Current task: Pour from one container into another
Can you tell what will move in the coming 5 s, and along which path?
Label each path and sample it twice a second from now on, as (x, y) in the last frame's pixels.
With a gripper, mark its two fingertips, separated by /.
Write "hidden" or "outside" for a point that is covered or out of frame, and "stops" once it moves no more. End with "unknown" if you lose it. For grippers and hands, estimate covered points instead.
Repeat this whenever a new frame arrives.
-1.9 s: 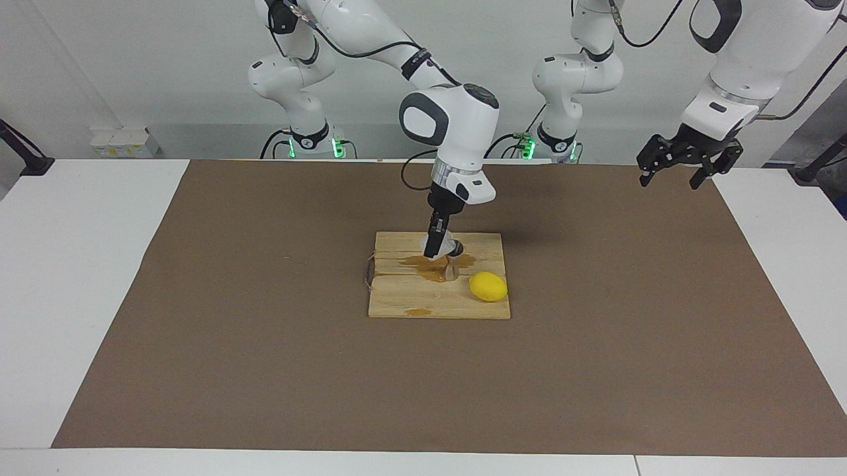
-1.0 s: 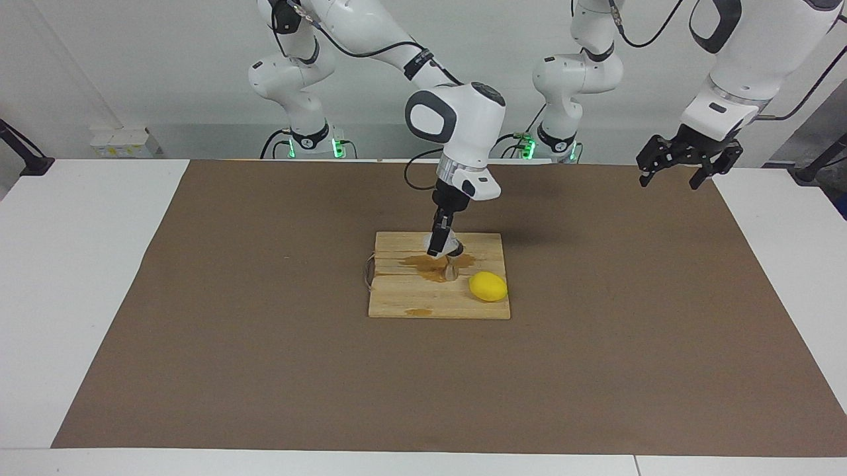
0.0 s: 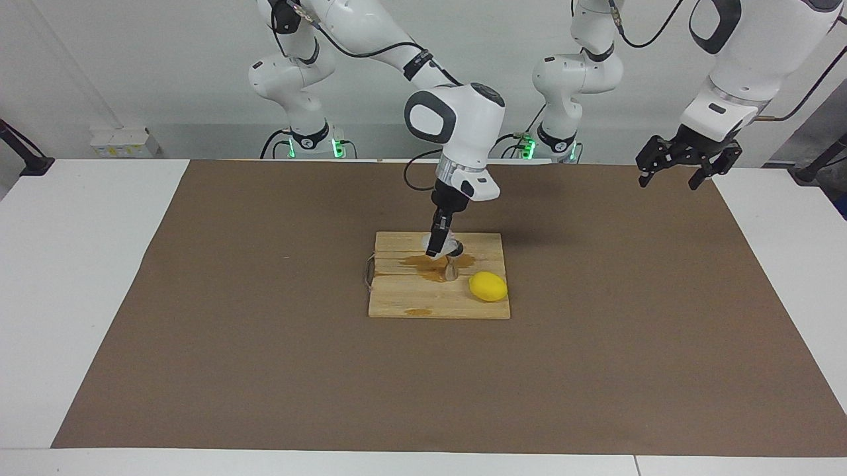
small clear plastic cup: (442, 245) (442, 243) (440, 240) (433, 239) (422, 244) (409, 250) (392, 254) (366, 258) (341, 262) (322, 262) (312, 261)
robot's right gripper: (430, 258)/(432, 246) (428, 259)/(431, 247) (430, 253)/(434, 240) (419, 254)/(426, 241) (406, 261)/(415, 247) (396, 269)/(406, 254) (378, 274)/(390, 258) (360, 278)/(371, 260) (336, 280)/(345, 262) (320, 281)/(329, 263) (314, 279)/(323, 262)

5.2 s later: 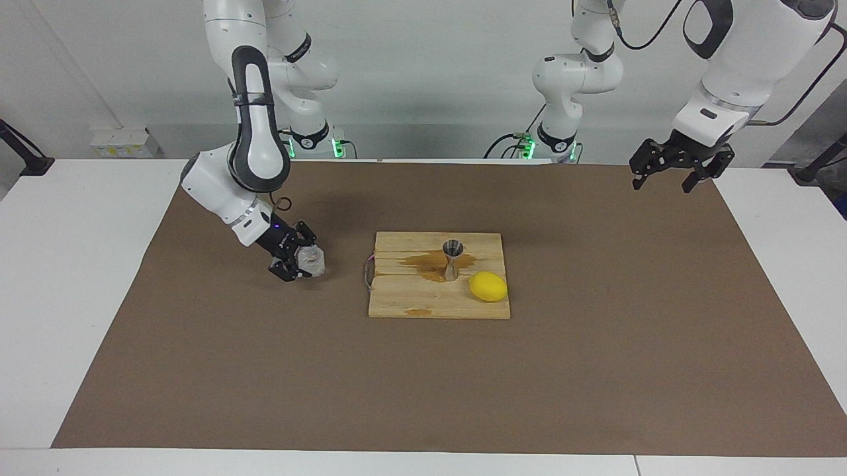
robot's right gripper: (312, 278)/(321, 261) (309, 281)/(317, 264) (308, 280)/(317, 263) (301, 283)/(316, 256) (295, 278)/(310, 250) (286, 269)/(302, 241) (280, 257)/(300, 228) (280, 248)/(307, 219) (257, 232)/(297, 209) (241, 206)/(289, 198) (230, 178)/(280, 180)

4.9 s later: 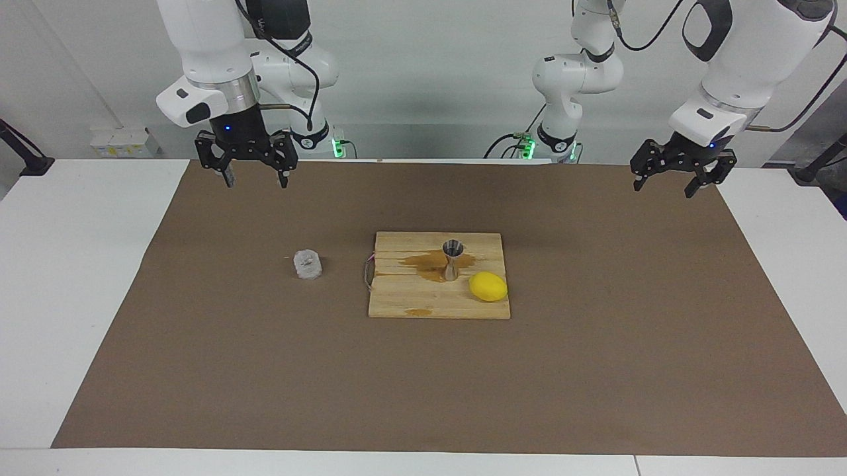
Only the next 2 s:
robot's right gripper: (233, 183)/(283, 184) (226, 172)/(275, 176) stops

